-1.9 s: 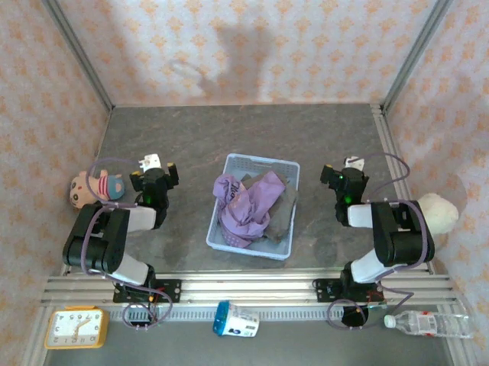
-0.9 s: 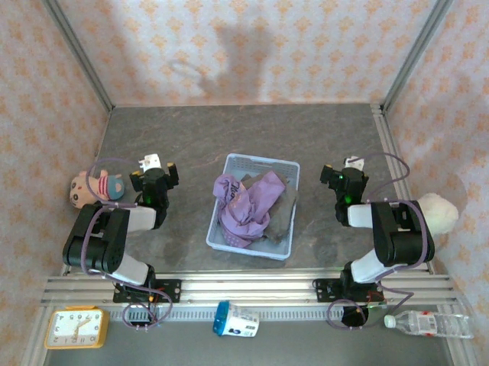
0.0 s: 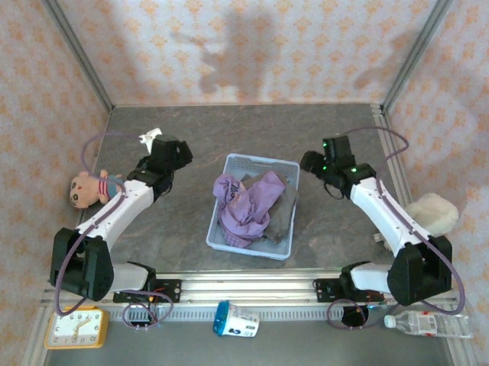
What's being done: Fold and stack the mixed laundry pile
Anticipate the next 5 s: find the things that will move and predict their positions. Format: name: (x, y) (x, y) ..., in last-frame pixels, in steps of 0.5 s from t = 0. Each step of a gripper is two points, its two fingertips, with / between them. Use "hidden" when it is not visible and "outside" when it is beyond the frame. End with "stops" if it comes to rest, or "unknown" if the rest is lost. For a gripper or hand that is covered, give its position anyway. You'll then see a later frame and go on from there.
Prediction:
light blue plastic basket: (254, 206) (254, 206) (257, 203) (297, 179) (311, 169) (333, 158) (348, 152) stops
purple t-shirt: (246, 207) (246, 207) (248, 205) (289, 180) (303, 172) (325, 161) (339, 154) (345, 116) (238, 115) (242, 173) (244, 173)
dark gray garment: (266, 207) (266, 207) (268, 203) (305, 178) (320, 169) (339, 158) (352, 152) stops
robot's left gripper: (154, 159)/(180, 147) (176, 183)/(201, 169) (176, 186)/(200, 170) (177, 185)/(201, 170) (178, 187)/(202, 172) (181, 189)/(205, 174) (176, 192)/(201, 177) (176, 181)/(200, 164) (165, 174)/(187, 155) (169, 196)/(190, 178) (192, 191)/(208, 180)
robot's right gripper: (308, 161)/(328, 171) (290, 216)/(305, 219) (294, 213)/(296, 213) (333, 177)/(338, 176) (311, 151)/(331, 155) (312, 171)/(329, 179) (344, 159)/(345, 160) (350, 104)/(351, 104) (269, 100)/(271, 101) (263, 158)/(278, 164) (265, 191)/(281, 193)

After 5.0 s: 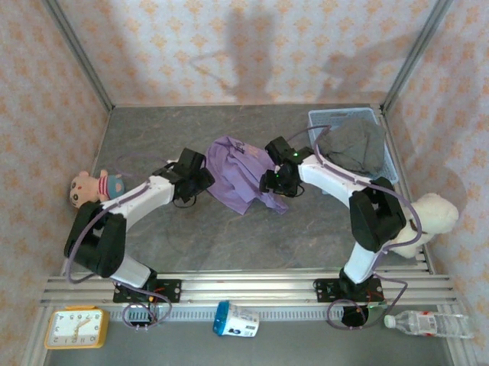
purple t-shirt: (244, 173) (244, 172) (244, 172) (228, 136) (231, 122) (230, 156) (229, 186) (226, 197) (226, 195) (225, 185) (226, 184)
robot's left gripper: (192, 191)/(207, 180) (201, 186)/(213, 180) (202, 172)/(202, 172) (162, 88)/(162, 88) (166, 56)/(166, 56) (152, 59)/(152, 59) (162, 177)/(176, 161) (186, 200)/(200, 186) (177, 216)/(191, 204) (172, 169)/(185, 159) (175, 158)/(192, 147)
robot's right gripper: (265, 191)/(280, 193) (272, 189)/(274, 190) (279, 169)/(279, 169) (297, 106)/(297, 106) (287, 57)/(287, 57) (295, 62)/(295, 62) (288, 174)/(300, 181) (273, 151)/(283, 156) (279, 157)/(287, 160) (281, 194)/(290, 198) (275, 151)/(285, 156)

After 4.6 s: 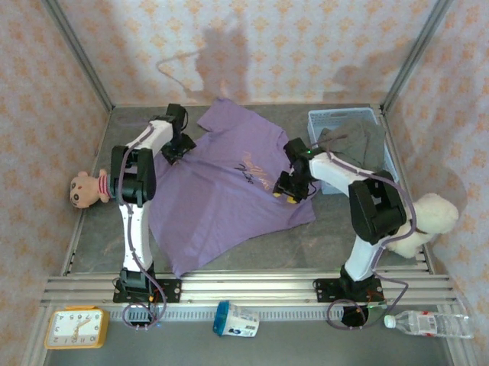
robot's left gripper: (175, 160)/(188, 151) (179, 170)/(196, 159) (187, 210)/(202, 196) (170, 187)/(188, 177) (172, 199)/(188, 187) (174, 184)/(191, 172) (184, 179)/(201, 166) (191, 191)/(207, 177) (188, 190)/(204, 176) (191, 194)/(207, 182) (191, 194)/(208, 182)
robot's right gripper: (278, 195)/(288, 200) (277, 148)/(287, 153) (279, 161)/(288, 165) (284, 186)/(294, 191) (270, 156)/(278, 160) (262, 139)/(271, 144) (279, 193)/(289, 195) (283, 231)/(293, 231) (286, 235)/(286, 235) (283, 225)/(295, 226) (298, 216)/(306, 217)

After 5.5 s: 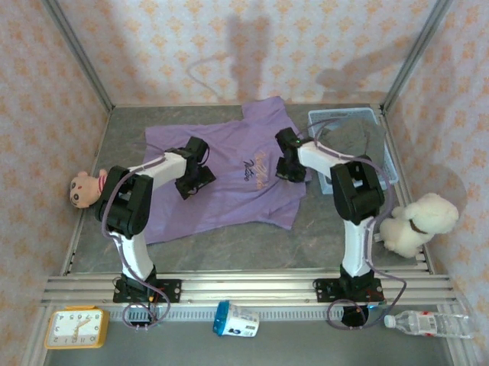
robot's right gripper: (286, 179)/(288, 179) (286, 185)/(298, 188) (291, 204)/(295, 205) (288, 230)/(294, 231) (297, 217)/(307, 220) (303, 212)/(303, 212) (305, 185)/(305, 185) (293, 182)/(303, 183) (286, 217)/(296, 218) (268, 224)/(268, 224) (273, 200)/(285, 204)

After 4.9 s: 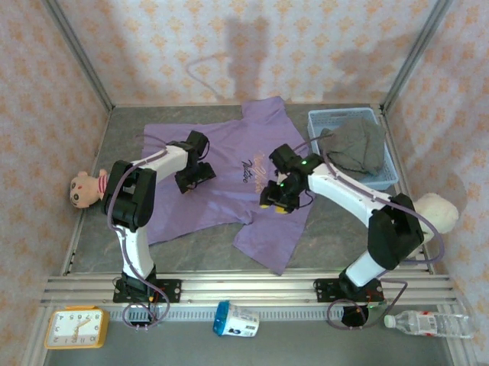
purple t-shirt: (231, 180) (231, 180) (231, 179) (231, 168) (231, 168) (232, 167) (232, 167) (231, 166) (228, 163) (227, 152) (227, 147)
robot's left gripper: (189, 188)/(208, 179) (170, 178)/(188, 166) (164, 182)/(181, 171) (167, 160)/(185, 150) (155, 174)/(178, 159) (147, 197)/(169, 181) (139, 205)/(153, 192) (144, 204)/(150, 198) (148, 201)/(149, 200) (147, 172)/(148, 171) (144, 155)/(157, 140)
robot's right gripper: (264, 206)/(276, 210) (274, 169)/(285, 173) (273, 159)/(284, 164) (269, 145)/(283, 151) (276, 191)/(294, 193) (283, 244)/(301, 242) (292, 241)/(292, 241) (293, 237)/(293, 237) (293, 196)/(293, 196) (294, 150)/(294, 150) (279, 121)/(295, 127)

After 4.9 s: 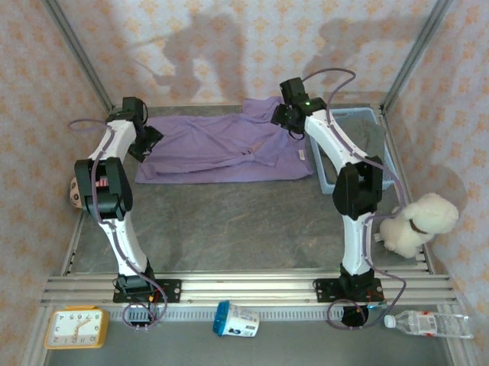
purple t-shirt: (227, 147) (227, 147) (227, 147) (229, 162) (231, 168) (232, 175) stops
robot's left gripper: (145, 156)/(156, 142) (168, 166)/(175, 159) (179, 175)/(185, 170) (180, 200)/(187, 194) (176, 209)/(191, 197) (177, 200)/(193, 187) (169, 203)/(184, 191) (163, 208)/(179, 195) (163, 206)/(180, 194) (166, 202)/(183, 191) (166, 202)/(183, 192)
robot's right gripper: (278, 119)/(292, 124) (278, 152)/(285, 154) (280, 170)/(286, 173) (289, 190)/(295, 193) (284, 198)/(296, 203) (275, 195)/(282, 197) (273, 163)/(273, 163) (258, 155)/(267, 158) (272, 167)/(282, 170) (264, 160)/(271, 163) (266, 160)/(266, 160)

